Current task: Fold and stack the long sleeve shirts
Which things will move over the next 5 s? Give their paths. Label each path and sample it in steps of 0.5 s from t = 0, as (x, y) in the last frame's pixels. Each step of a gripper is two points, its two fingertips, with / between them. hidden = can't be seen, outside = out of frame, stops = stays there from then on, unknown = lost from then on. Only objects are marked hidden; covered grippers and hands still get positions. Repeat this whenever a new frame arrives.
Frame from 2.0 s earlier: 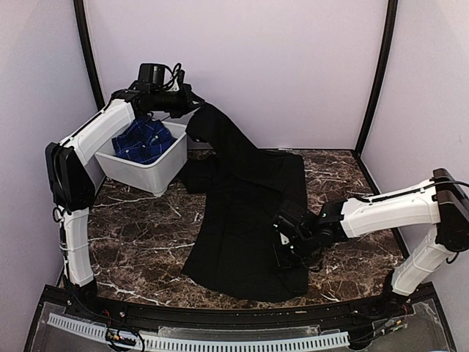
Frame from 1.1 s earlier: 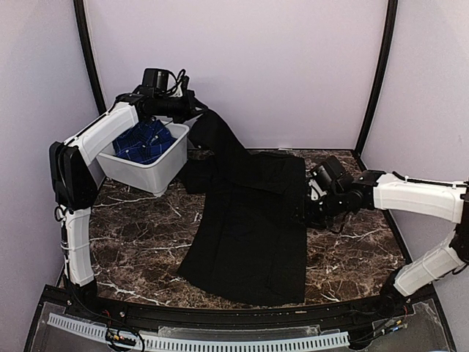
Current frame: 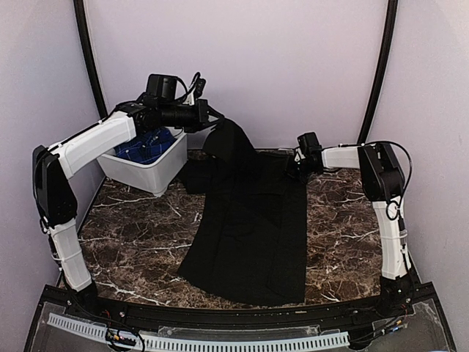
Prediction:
black long sleeve shirt: (248, 220) (250, 227) (250, 229) (250, 229) (250, 229) (250, 229) (250, 229) (250, 229) (250, 229) (250, 232) (251, 234)
robot's left gripper: (224, 119)/(224, 119) (255, 151)/(255, 151) (277, 224)/(277, 224) (290, 227)/(291, 227) (279, 224)/(294, 224) (257, 209)/(276, 207) (246, 229)/(262, 229) (248, 229)/(263, 228) (249, 227)/(264, 226) (245, 223)/(259, 222) (244, 222)/(258, 221)
robot's right gripper: (282, 175)/(284, 177) (287, 163)/(290, 165) (302, 157)/(306, 159) (303, 175)/(308, 177) (301, 180)/(309, 183) (300, 182)/(313, 185) (305, 224)/(315, 224) (300, 241)/(307, 241) (303, 243)/(303, 243) (304, 245)/(304, 245) (305, 249)/(309, 251)

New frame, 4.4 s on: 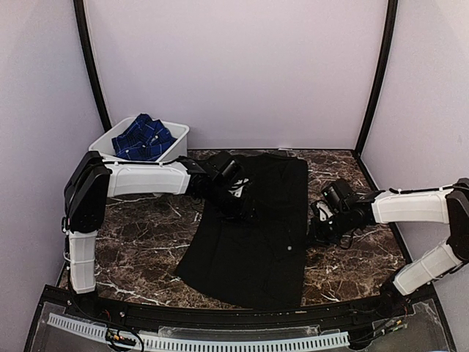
robot's left gripper: (246, 224)/(260, 223) (245, 223)/(259, 221) (244, 222)/(258, 221) (243, 221)/(257, 220) (243, 221)/(256, 219) (242, 222)/(256, 220) (243, 215)/(256, 214) (249, 199)/(261, 198) (246, 200)/(258, 200) (227, 213)/(239, 213) (196, 228)/(208, 230)
robot's right gripper: (304, 243)/(304, 243) (305, 249)/(310, 251) (307, 253)/(307, 253) (303, 269)/(303, 269) (299, 284)/(299, 284) (299, 288)/(299, 288) (290, 218)/(298, 220) (291, 177)/(293, 178) (294, 175)/(295, 176) (294, 170)/(299, 173) (274, 176)/(278, 178)

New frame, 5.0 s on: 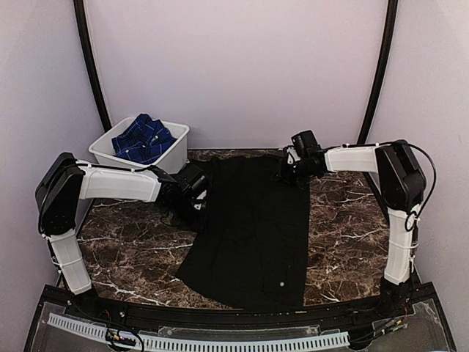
black long sleeve shirt: (251, 232) (254, 230) (270, 229) (277, 229) stops
robot's left gripper: (195, 229)/(207, 231) (205, 245)/(216, 248) (226, 259)/(237, 262) (222, 220)/(237, 222) (205, 168)/(220, 167) (205, 176)/(220, 174) (213, 178)/(218, 177) (211, 178)/(218, 177) (206, 185)/(219, 183) (217, 180)/(217, 179) (233, 178)/(234, 178)
robot's right gripper: (272, 179)/(277, 181) (283, 189)/(287, 191) (301, 184)/(305, 187) (299, 183)/(307, 186) (290, 186)/(299, 188) (288, 181)/(298, 184) (288, 183)/(298, 185) (287, 183)/(297, 186) stops

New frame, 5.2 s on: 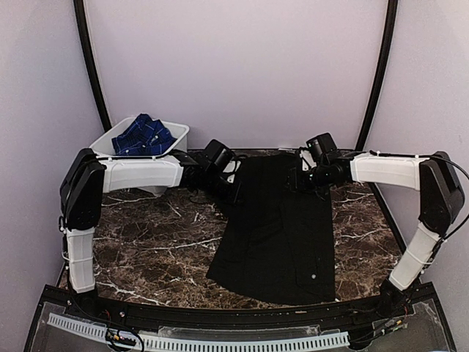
black long sleeve shirt: (278, 230) (277, 230) (276, 230) (276, 230) (277, 229) (277, 229) (277, 229) (279, 229) (284, 227) (284, 224) (285, 222)
robot's left gripper: (239, 201)/(243, 201) (214, 201)/(224, 201) (220, 200)/(232, 199) (232, 208)/(237, 207) (238, 196)/(239, 196) (243, 194)/(243, 194) (238, 187)/(246, 187) (210, 174)/(224, 172) (199, 235)/(213, 237) (205, 253)/(218, 256) (202, 264)/(214, 266)
robot's right gripper: (282, 187)/(295, 189) (256, 203)/(270, 200) (242, 204)/(255, 201) (248, 202)/(262, 198) (244, 200)/(256, 193) (238, 201)/(243, 197) (244, 199)/(244, 199) (290, 163)/(290, 163) (322, 150)/(322, 150) (321, 129)/(321, 129) (320, 121)/(320, 121)

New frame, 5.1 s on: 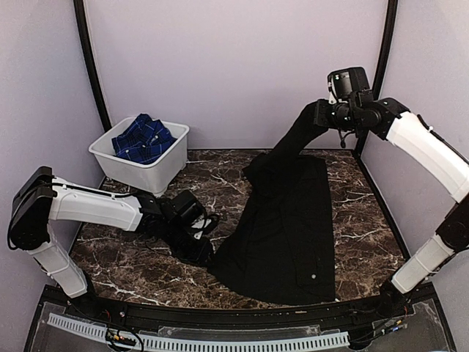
black long sleeve shirt: (285, 221) (285, 219) (287, 218) (293, 216) (296, 217) (297, 219) (298, 220) (294, 227) (292, 231) stops
robot's left gripper: (207, 265)/(216, 266) (206, 267)/(214, 268) (213, 269)/(213, 269) (243, 260)/(243, 260) (255, 272)/(256, 272) (266, 277)/(266, 277) (267, 281)/(272, 285) (270, 256)/(282, 261) (240, 214)/(254, 213) (243, 224)/(257, 223) (245, 220)/(258, 220)
robot's right gripper: (321, 115)/(321, 115) (322, 110)/(322, 110) (326, 100)/(326, 100) (353, 93)/(353, 93) (367, 106)/(367, 106) (372, 106)/(372, 106) (371, 109)/(371, 109) (339, 162)/(339, 162) (282, 258)/(282, 258) (261, 247)/(272, 244) (305, 191)/(318, 195)

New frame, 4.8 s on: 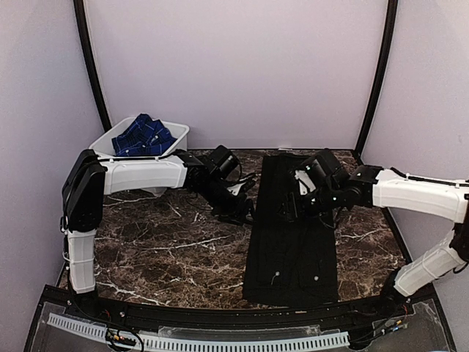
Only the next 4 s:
black long sleeve shirt: (292, 231) (292, 231) (292, 231) (292, 231) (292, 231) (288, 232) (275, 239) stops
robot's left gripper: (243, 225)/(256, 224) (256, 195)/(269, 196) (265, 174)/(280, 174) (253, 176)/(266, 175) (256, 186)/(269, 188) (244, 192)/(256, 196) (217, 203)/(230, 206) (216, 182)/(229, 182) (225, 182)/(237, 180)
robot's right gripper: (276, 215)/(293, 215) (311, 189)/(321, 193) (306, 192)/(315, 196) (310, 193)/(319, 197) (312, 192)/(321, 196) (311, 190)/(320, 194) (289, 194)/(298, 196) (278, 195)/(287, 197) (275, 197)/(282, 199)

